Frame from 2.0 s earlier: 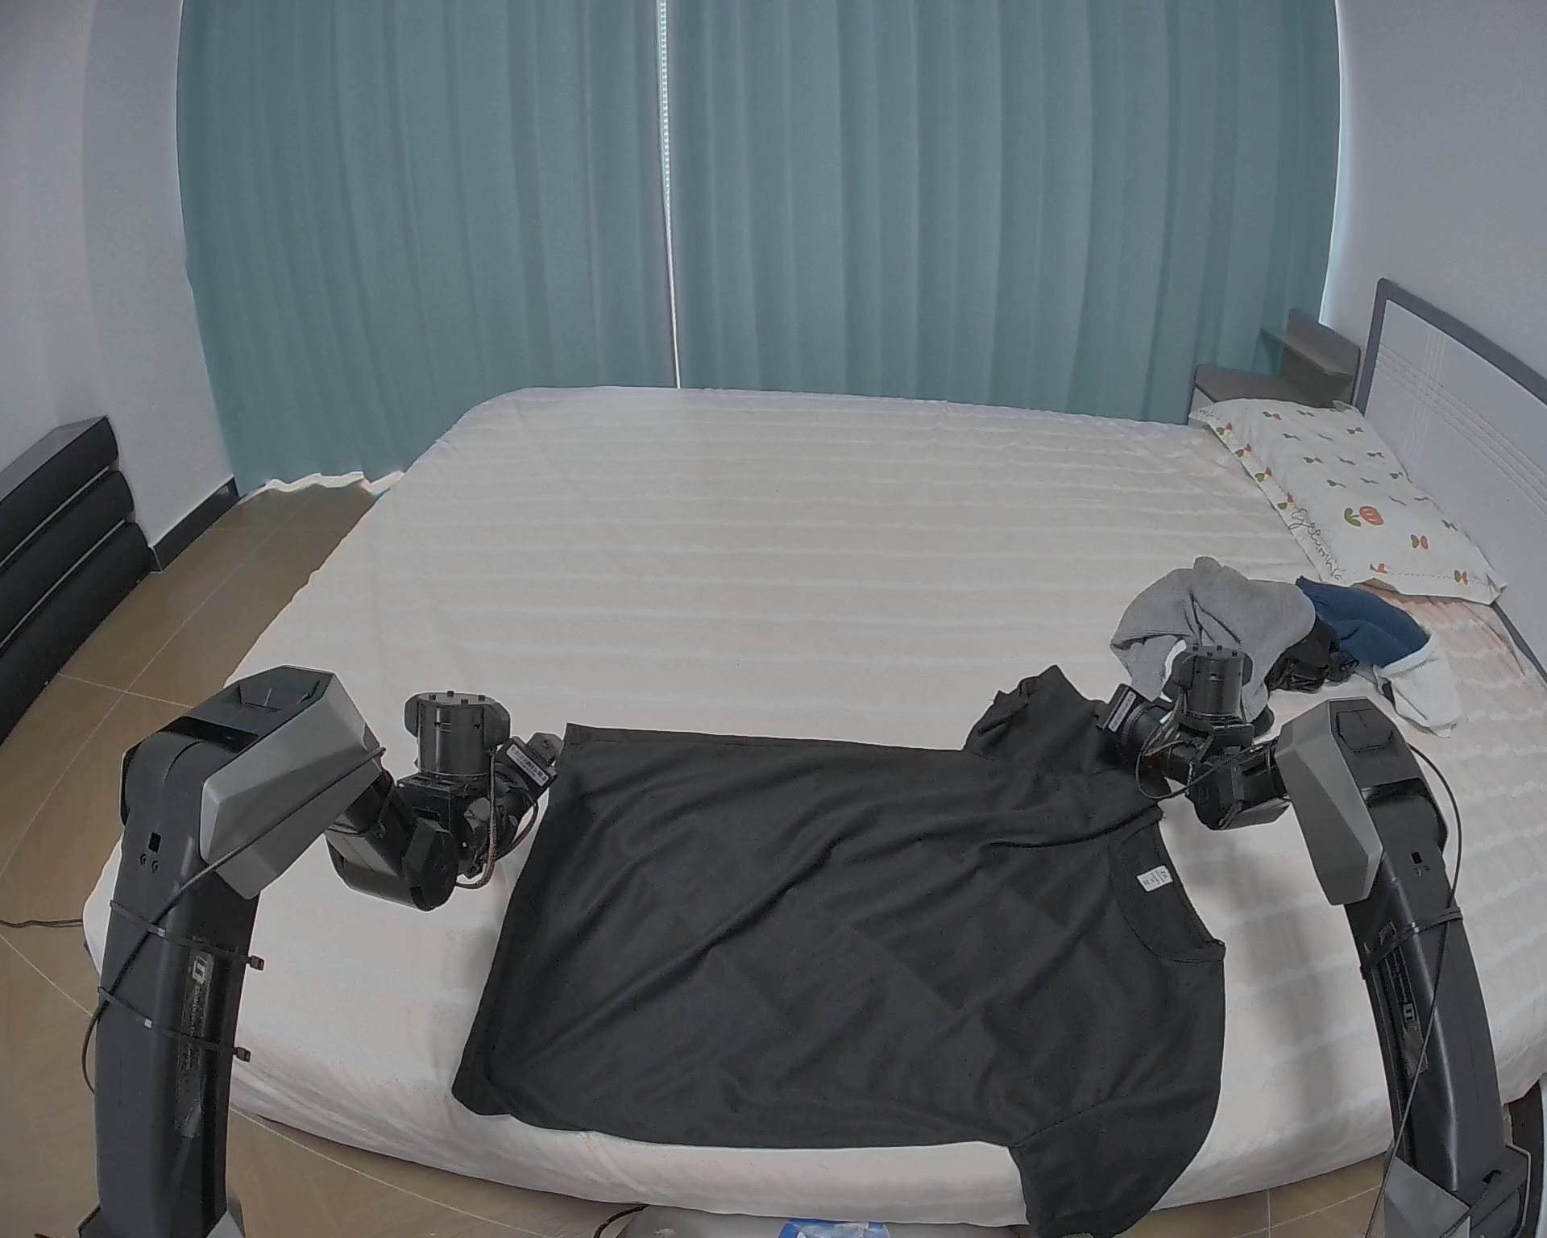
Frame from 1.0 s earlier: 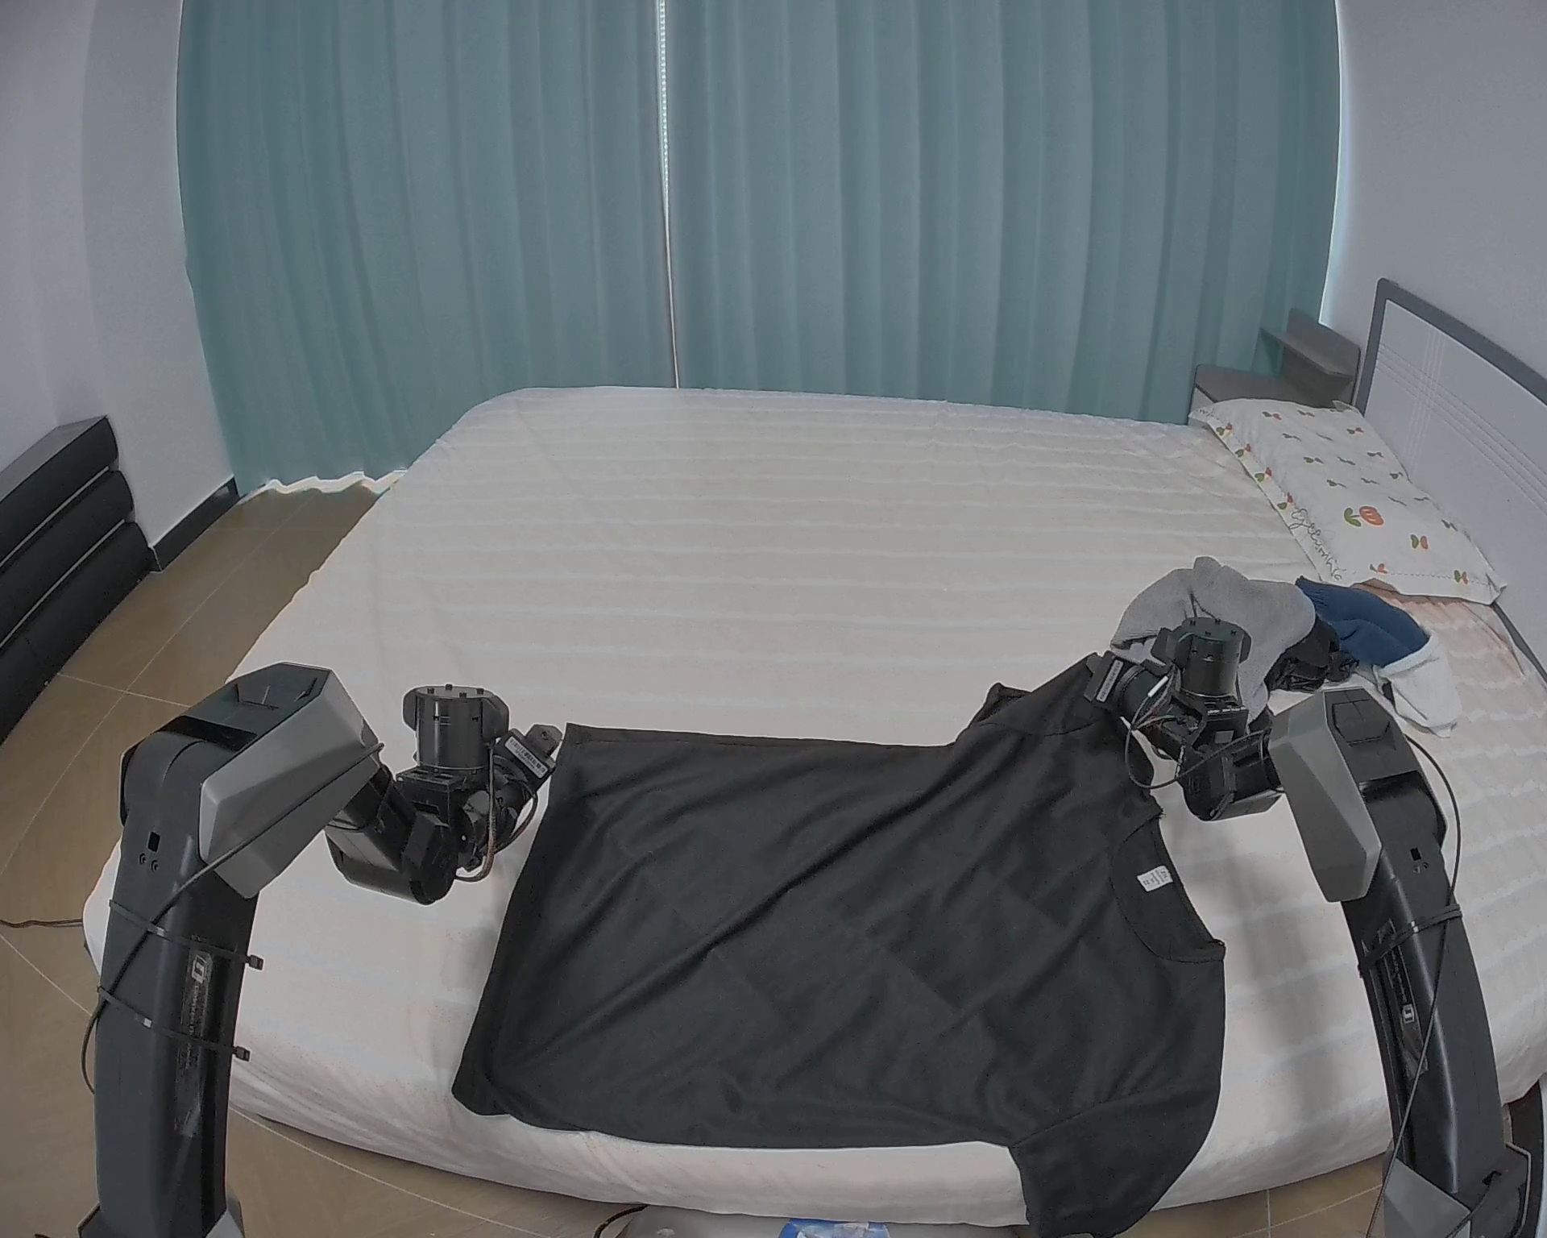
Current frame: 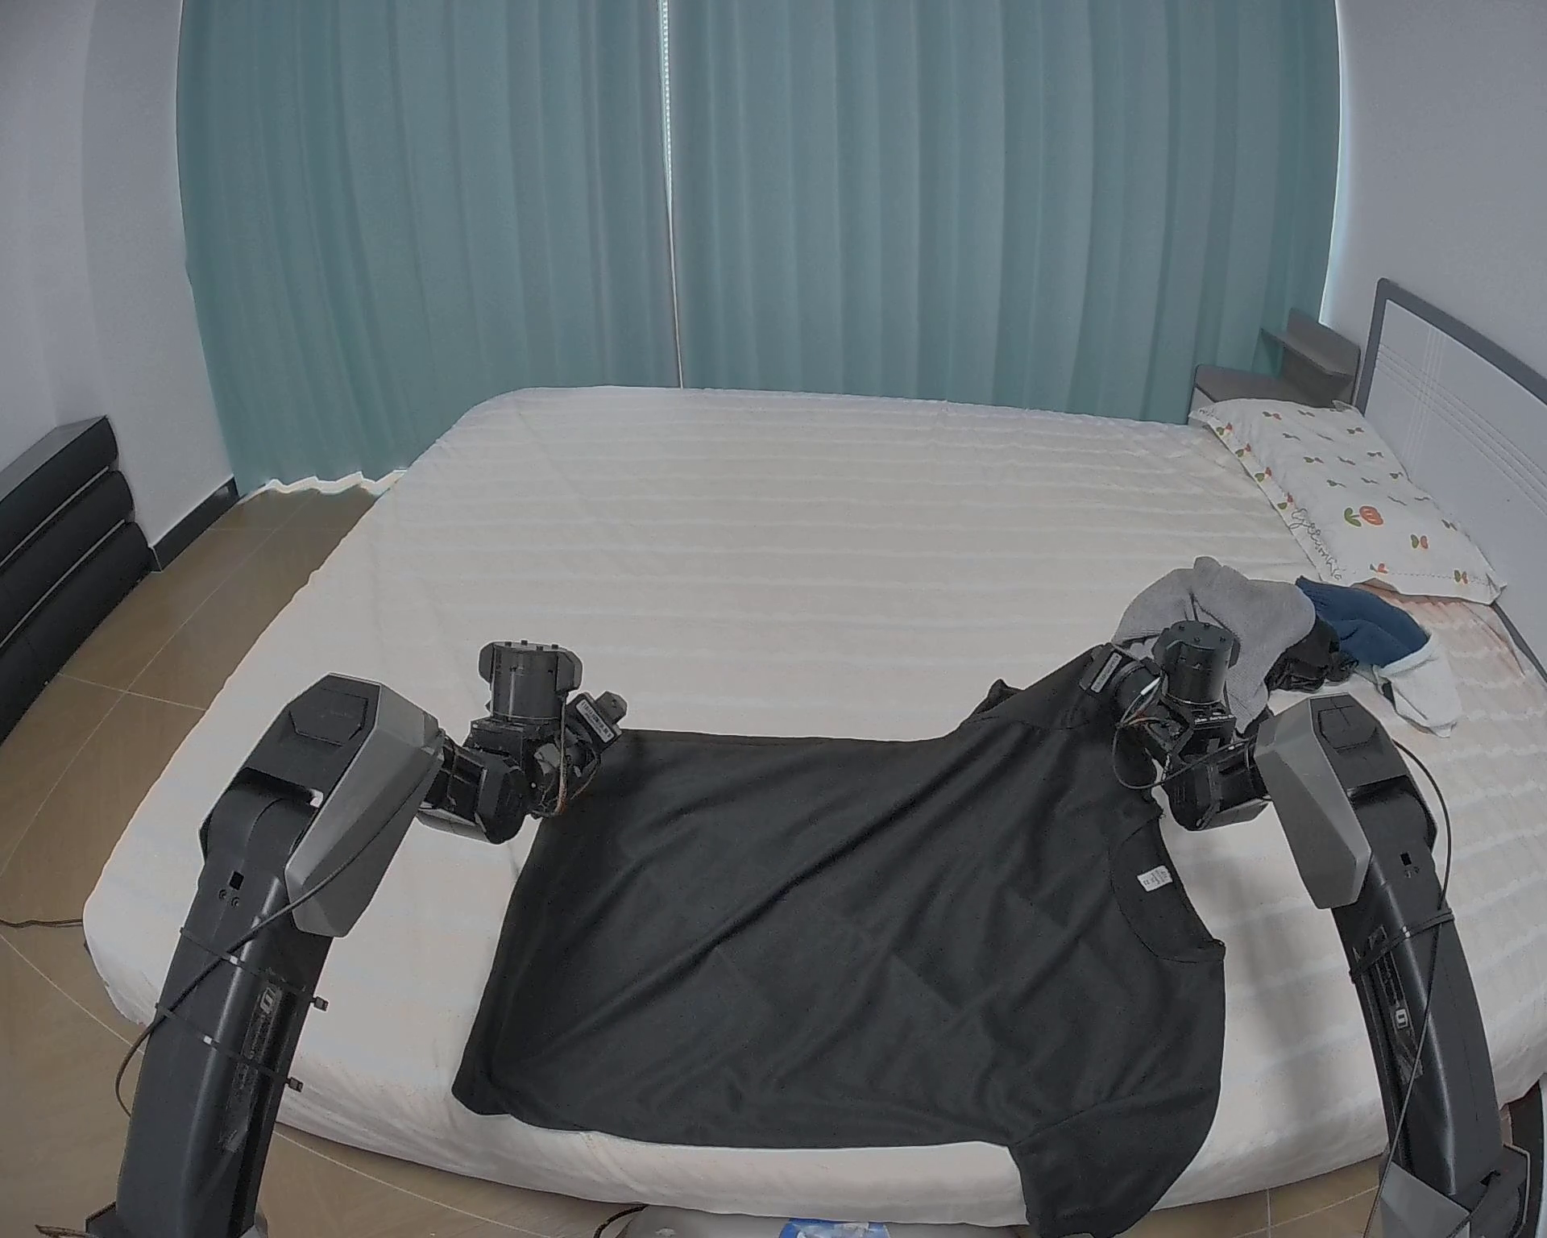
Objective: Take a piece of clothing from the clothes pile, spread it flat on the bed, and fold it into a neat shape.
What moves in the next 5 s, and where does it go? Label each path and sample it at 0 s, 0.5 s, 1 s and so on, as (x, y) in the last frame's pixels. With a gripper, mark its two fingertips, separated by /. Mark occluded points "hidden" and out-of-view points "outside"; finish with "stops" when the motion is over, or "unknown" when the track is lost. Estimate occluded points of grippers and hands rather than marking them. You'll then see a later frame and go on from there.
robot's left gripper: (547, 764)/(614, 706) (547, 776)/(612, 721) (544, 713)/(547, 710) (498, 697)/(501, 694) (499, 708)/(502, 704) (500, 700)/(503, 696) (513, 697)/(515, 693) (494, 736)/(542, 666) (475, 759)/(527, 686) (466, 844)/(523, 764) (469, 993)/(529, 908)
robot's right gripper: (1106, 643)/(1109, 645) (1101, 645)/(1104, 647) (1098, 654)/(1101, 655) (1089, 627)/(1092, 629) (1085, 653)/(1088, 655) (1122, 628)/(1125, 630) (1108, 647)/(1111, 649) (1085, 640)/(1144, 677) (1109, 657)/(1169, 699) (1133, 755)/(1196, 802) (1154, 909)/(1204, 975)

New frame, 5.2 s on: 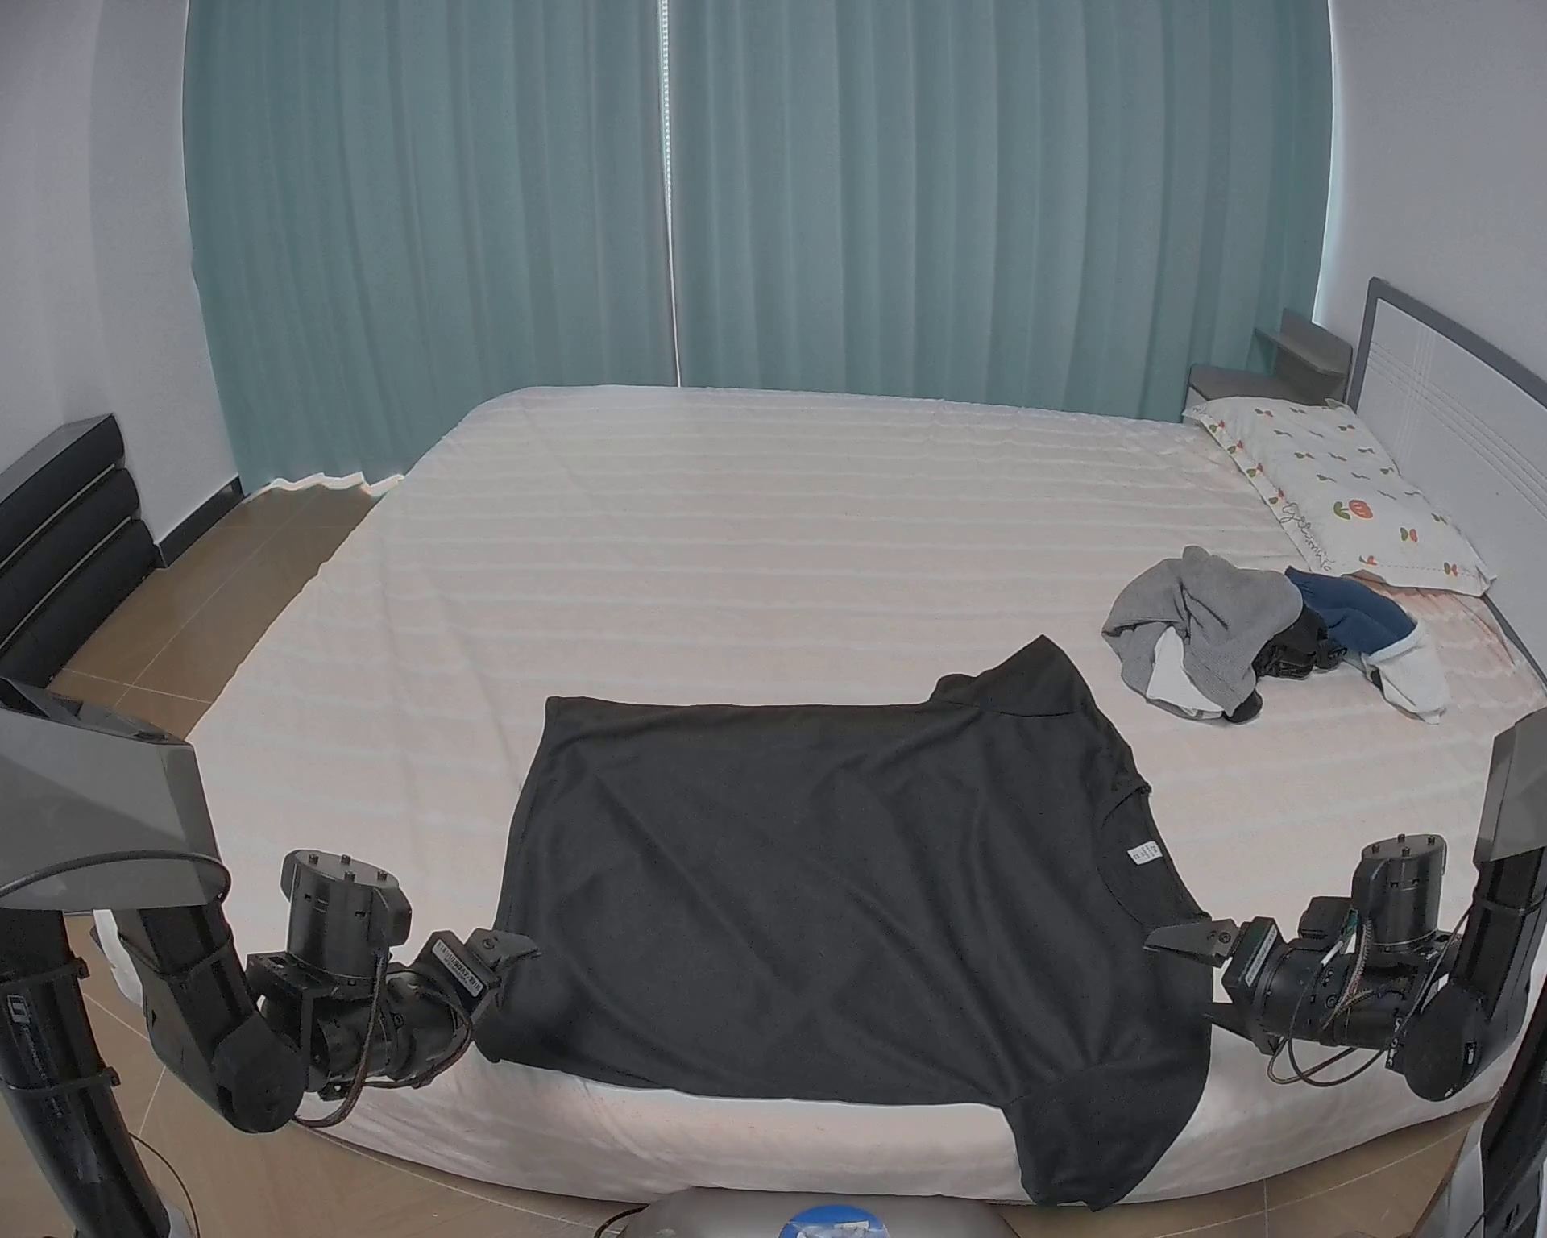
black T-shirt: (858, 900) (858, 895) (856, 866) stops
robot's left gripper: (468, 1031)/(529, 948) (473, 1035)/(531, 956) (459, 1051)/(526, 983) (464, 1015)/(539, 960) (467, 1004)/(547, 954) (484, 989)/(497, 981) (464, 1004)/(469, 1001) (454, 1024)/(497, 999) (450, 1011)/(529, 977) (441, 1012)/(520, 982) (473, 1003)/(477, 1001)
robot's right gripper: (1157, 928)/(1201, 994) (1152, 971)/(1197, 1037) (1152, 975)/(1198, 1041) (1144, 978)/(1191, 1041) stops

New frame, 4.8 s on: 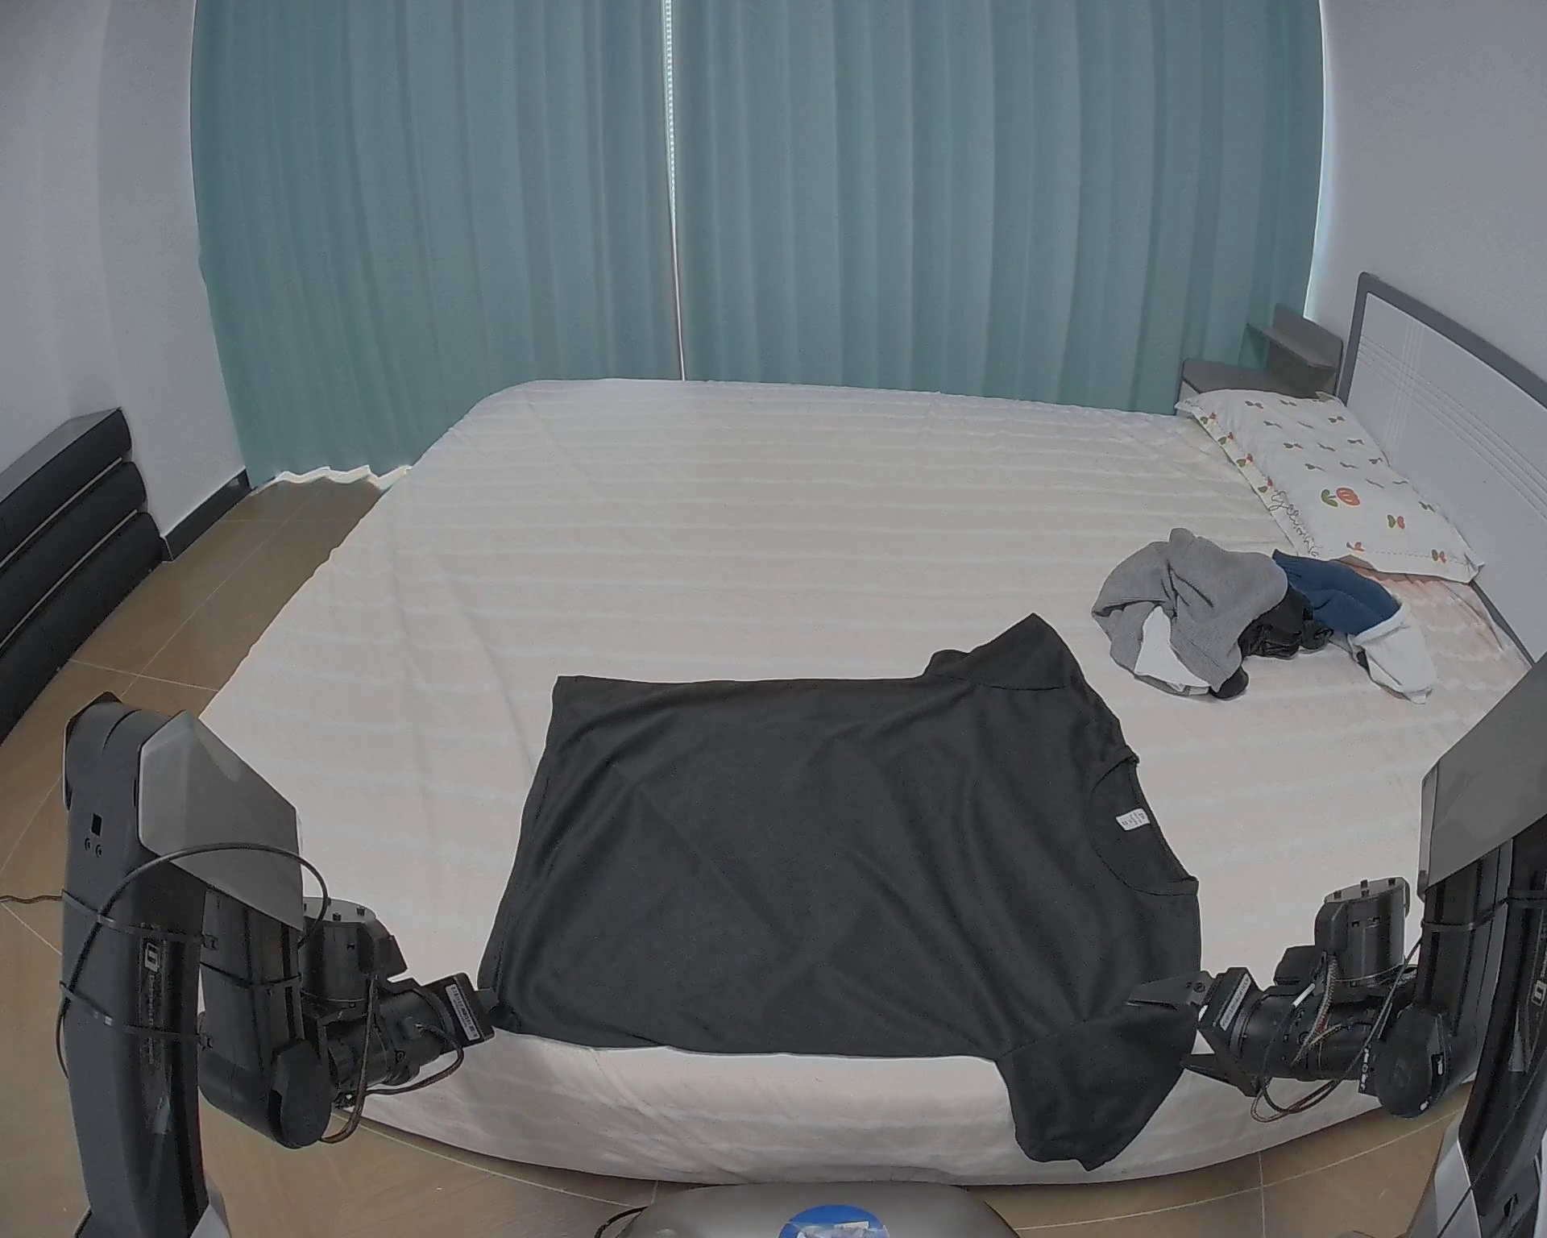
robot's left gripper: (479, 1000)/(490, 996) (456, 1001)/(460, 1000) (440, 1014)/(483, 1002) (456, 1032)/(538, 987) (484, 1037)/(572, 994) (499, 1017)/(587, 974) (480, 1006)/(563, 954) (485, 1002)/(567, 950) (498, 990)/(502, 987) stops
robot's right gripper: (1138, 986)/(1186, 1049) (1137, 987)/(1186, 1049) (1137, 987)/(1186, 1049) (1137, 987)/(1186, 1049) (1135, 992)/(1186, 1053) (1133, 995)/(1185, 1055) (1133, 995)/(1185, 1055) (1133, 995)/(1185, 1055) (1139, 985)/(1190, 1046) (1175, 955)/(1232, 1005) (1152, 930)/(1210, 975)

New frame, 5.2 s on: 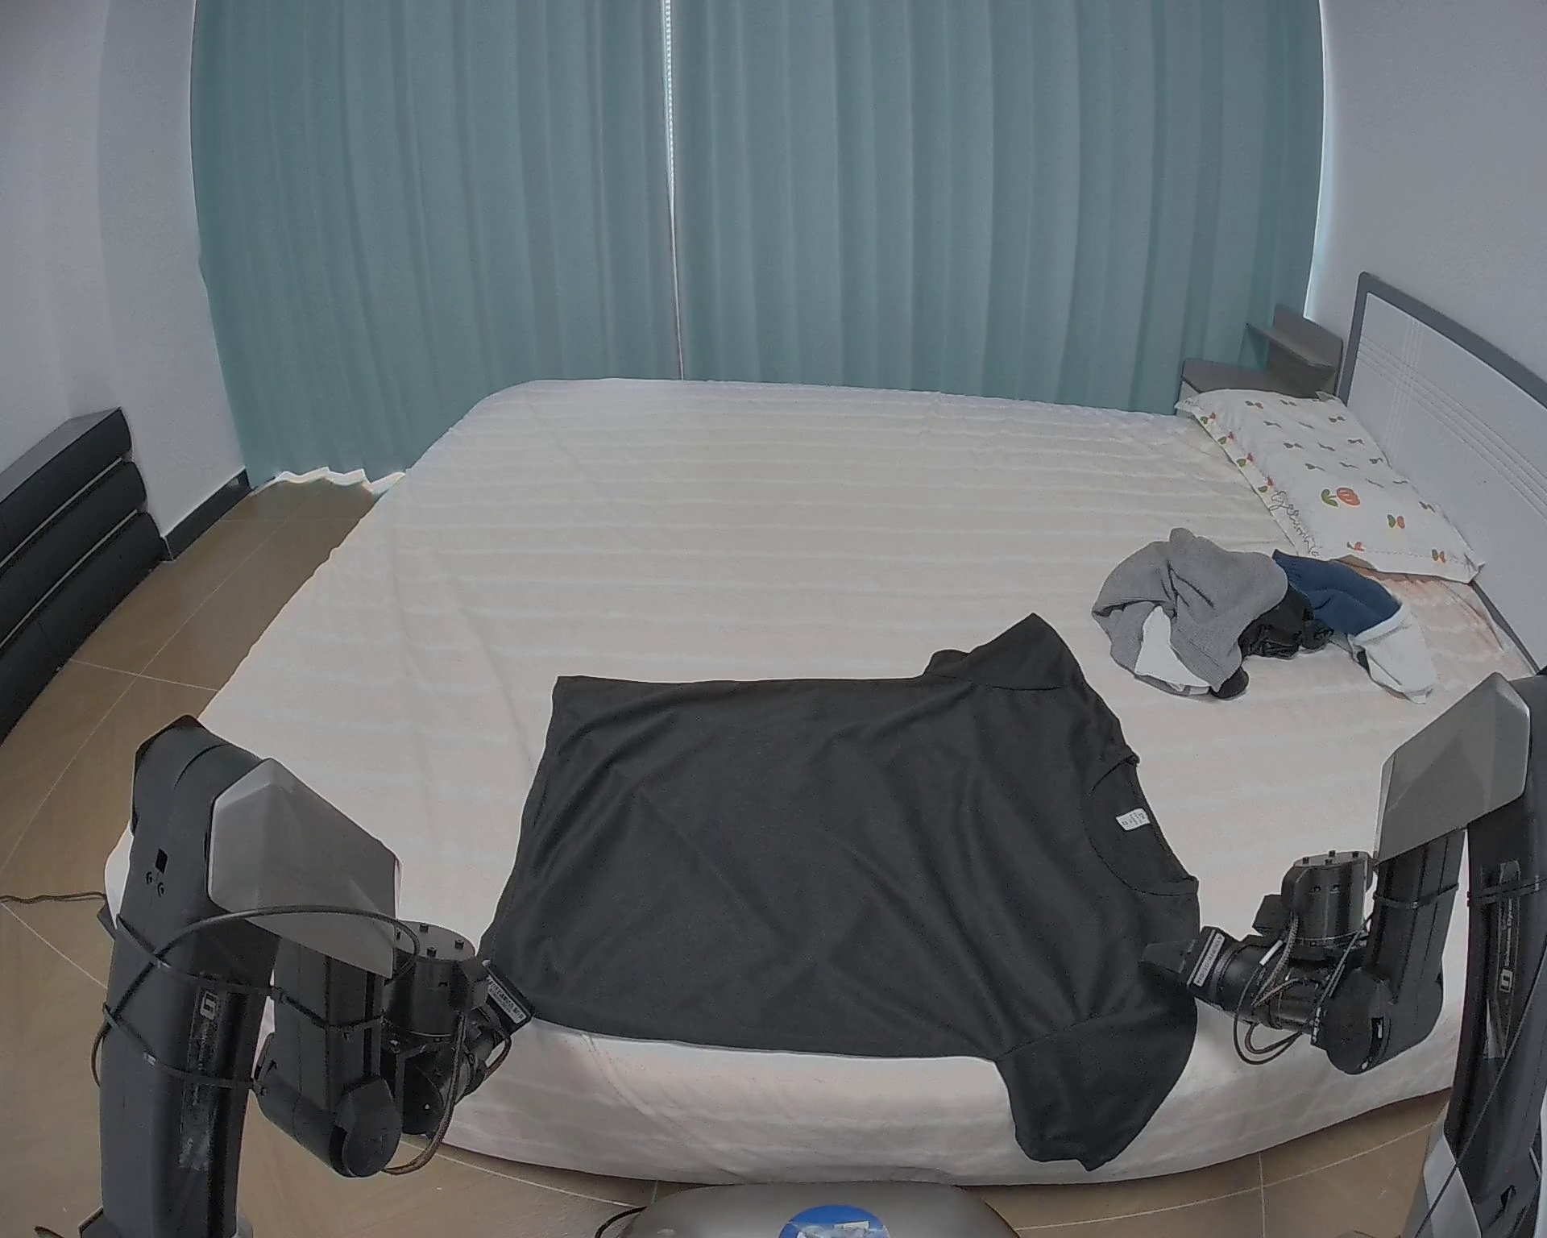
black T-shirt: (853, 863) (851, 856) (851, 851) (851, 854) (851, 854) (851, 854) (851, 854) (853, 862) (854, 877) (857, 900) (864, 923)
robot's left gripper: (490, 990)/(495, 987) (487, 985)/(491, 982) (488, 986)/(492, 983) (488, 987)/(492, 984) (488, 987)/(493, 984) (488, 986)/(493, 983) (484, 987)/(489, 984) (473, 1010)/(477, 1007) (459, 1037)/(464, 1035) (453, 1059)/(459, 1058) (456, 1072)/(462, 1072)
robot's right gripper: (1151, 942)/(1193, 967) (1161, 883)/(1164, 885) (1134, 856)/(1181, 887) (1143, 927)/(1204, 947) (1116, 975)/(1180, 987) (1117, 979)/(1164, 986) (1165, 990)/(1169, 990) (1199, 1027)/(1202, 1027) (1213, 1050)/(1217, 1050) (1232, 1082)/(1236, 1082) (1251, 1098)/(1255, 1097)

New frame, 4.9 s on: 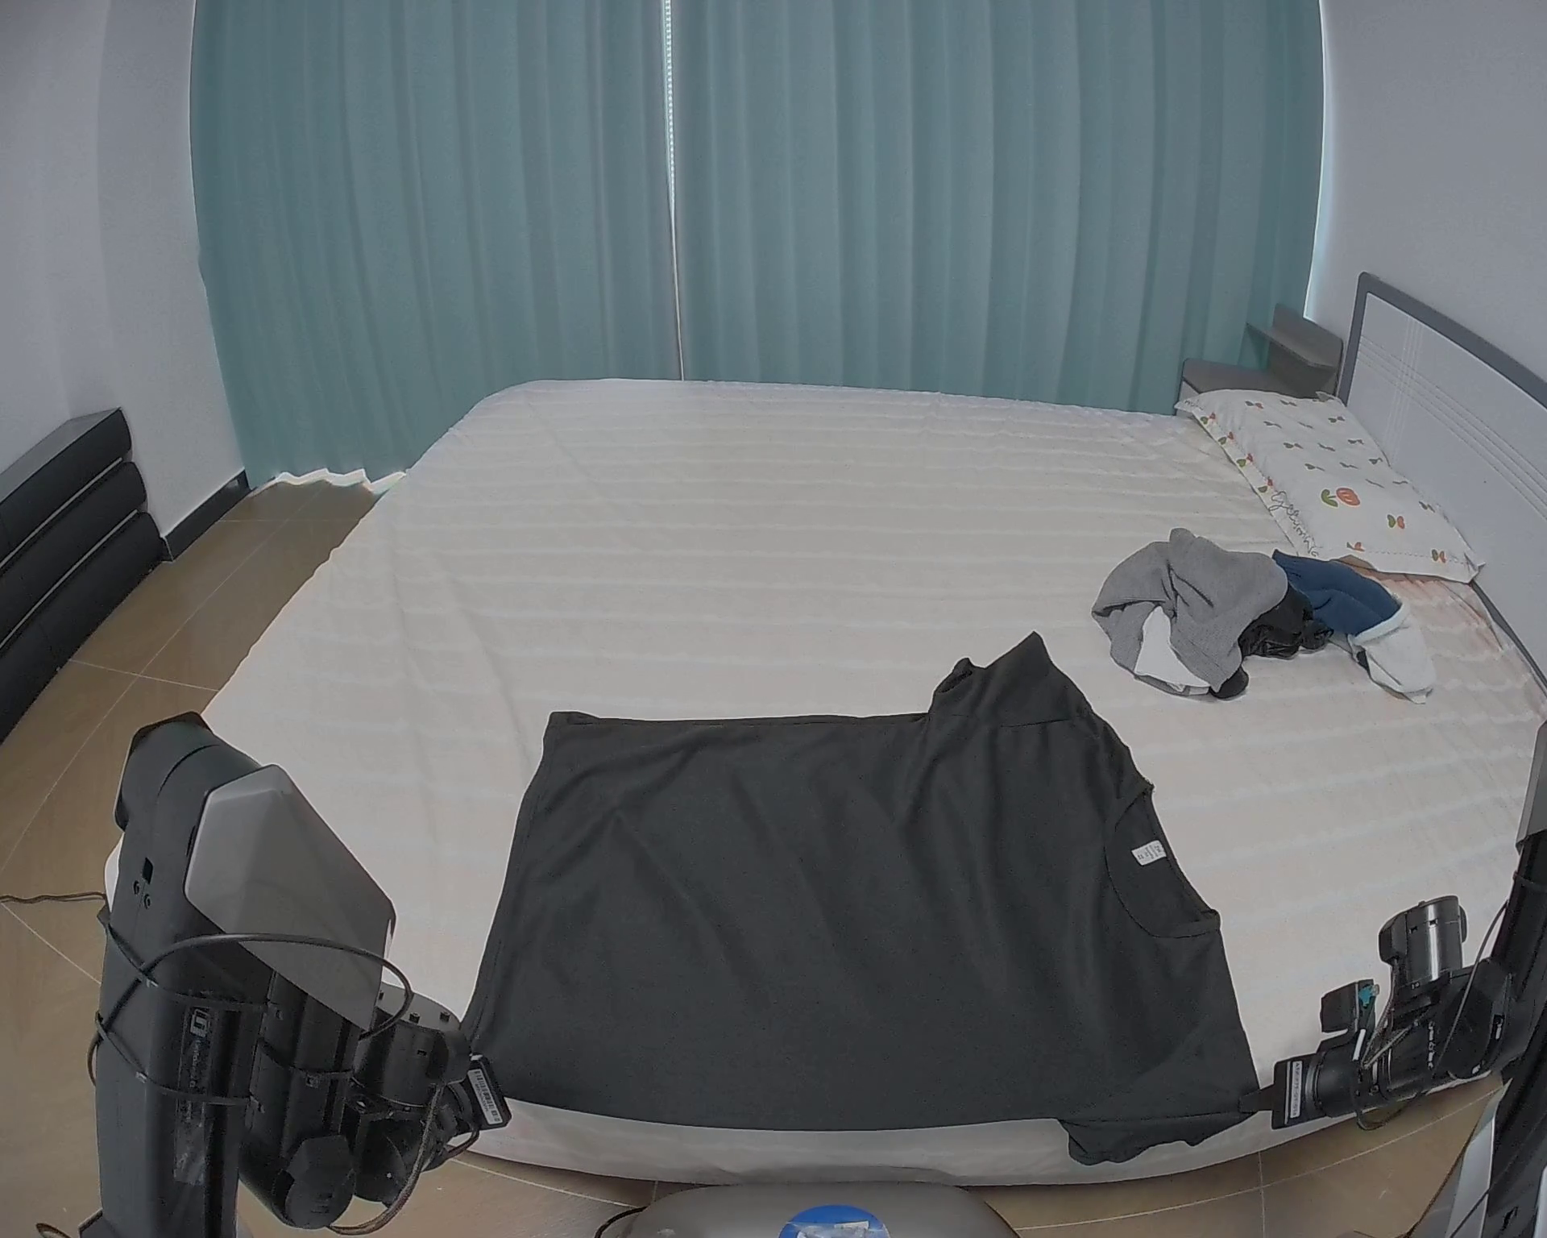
black T-shirt: (863, 919) (868, 938) (869, 925) (870, 912) (870, 890) (870, 887) (870, 880) (870, 878) (868, 880) (868, 880) (870, 902)
robot's left gripper: (452, 1071)/(458, 1070) (446, 1103)/(452, 1102) (432, 1127)/(439, 1127) (423, 1023)/(429, 1022) (432, 951)/(437, 949) (448, 936)/(453, 934) (459, 924)/(464, 922) (472, 914)/(477, 911) (436, 931)/(518, 880) (405, 920)/(480, 861) (417, 921)/(486, 858)
robot's right gripper: (1248, 1094)/(1252, 1093) (1262, 1099)/(1266, 1098) (1270, 1106)/(1274, 1104) (1275, 1025)/(1279, 1024) (1257, 933)/(1261, 933) (1234, 907)/(1238, 908) (1210, 882)/(1214, 882) (1186, 880)/(1190, 880) (1146, 858)/(1211, 888) (1159, 811)/(1208, 872) (1151, 816)/(1190, 885)

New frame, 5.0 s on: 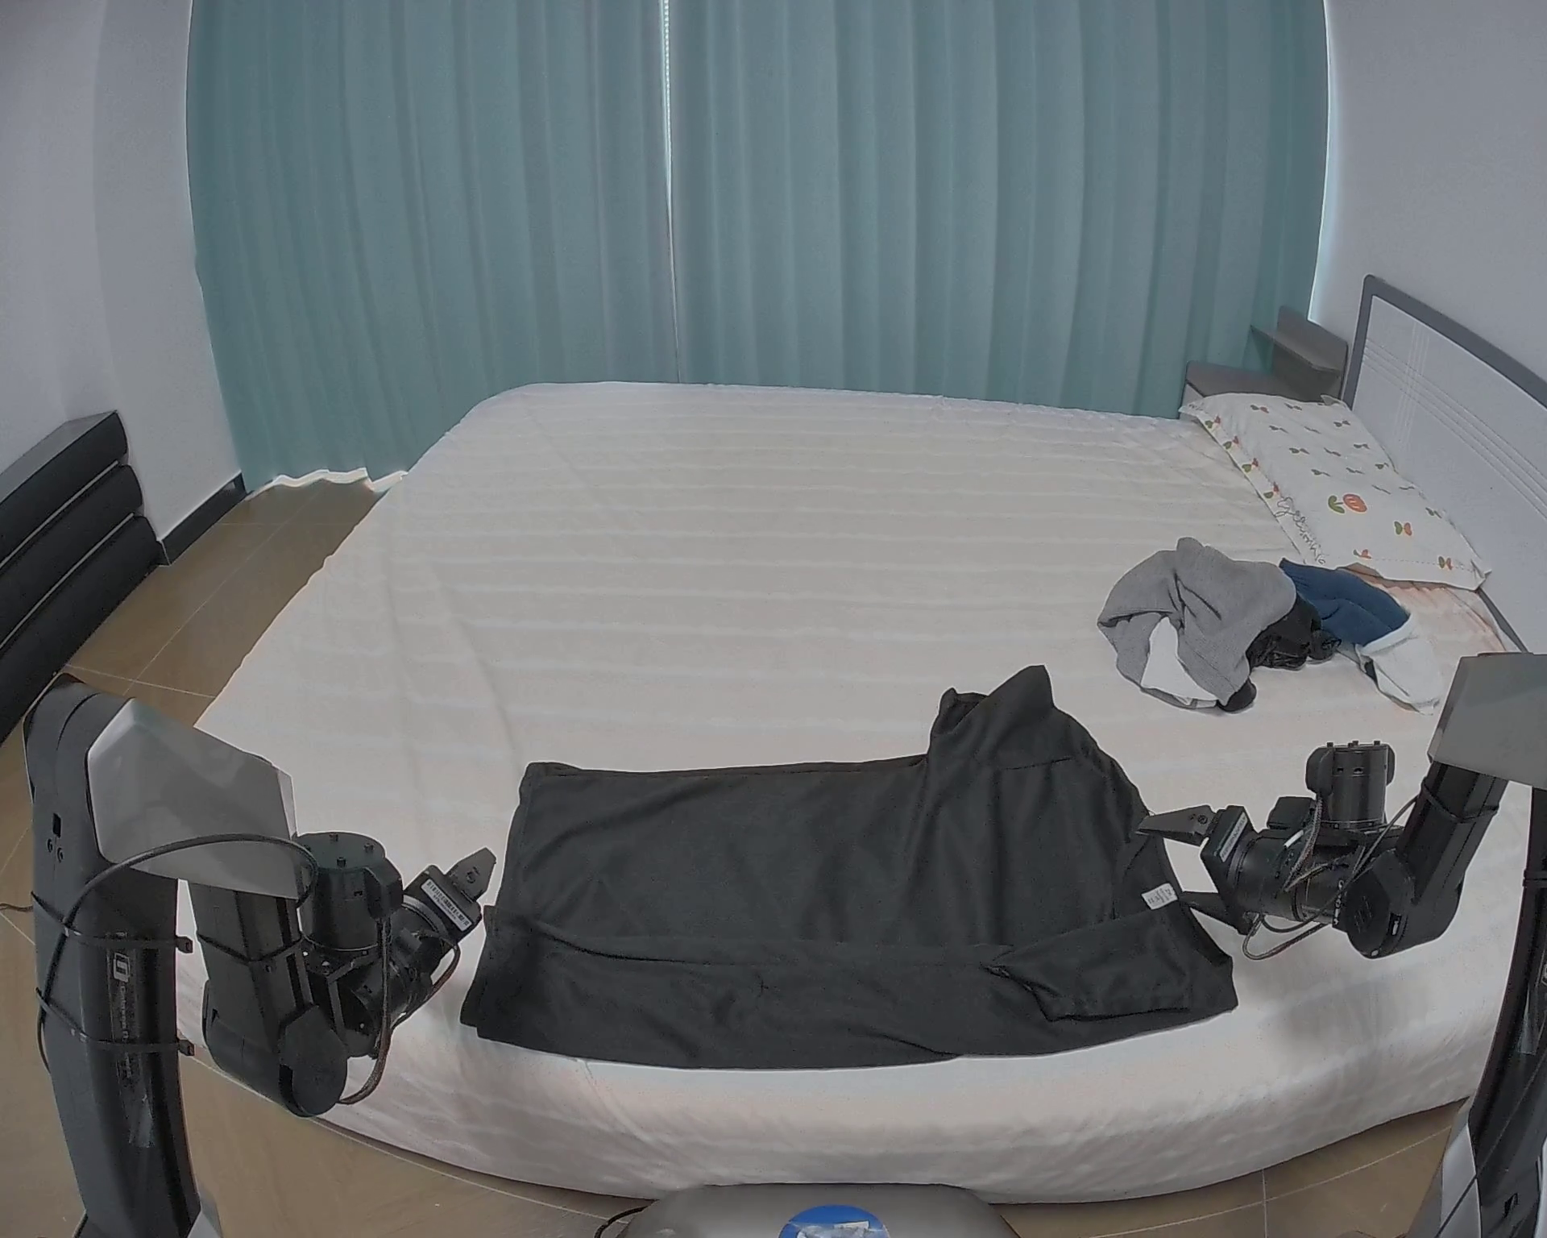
robot's left gripper: (417, 921)/(486, 858) (455, 950)/(528, 893) (472, 947)/(548, 899) (471, 956)/(549, 916) (489, 947)/(493, 944) (467, 929)/(472, 926) (467, 932)/(471, 929) (466, 933)/(471, 929) (466, 933)/(470, 930) (457, 933)/(462, 930) (447, 939)/(451, 937)
robot's right gripper: (1151, 816)/(1190, 885) (1147, 827)/(1187, 895) (1142, 838)/(1184, 902) (1140, 842)/(1182, 906) (1145, 840)/(1191, 899) (1151, 845)/(1206, 892) (1145, 874)/(1204, 911) (1125, 904)/(1183, 933) (1163, 927)/(1166, 928) (1191, 911)/(1194, 913) (1231, 868)/(1233, 870)

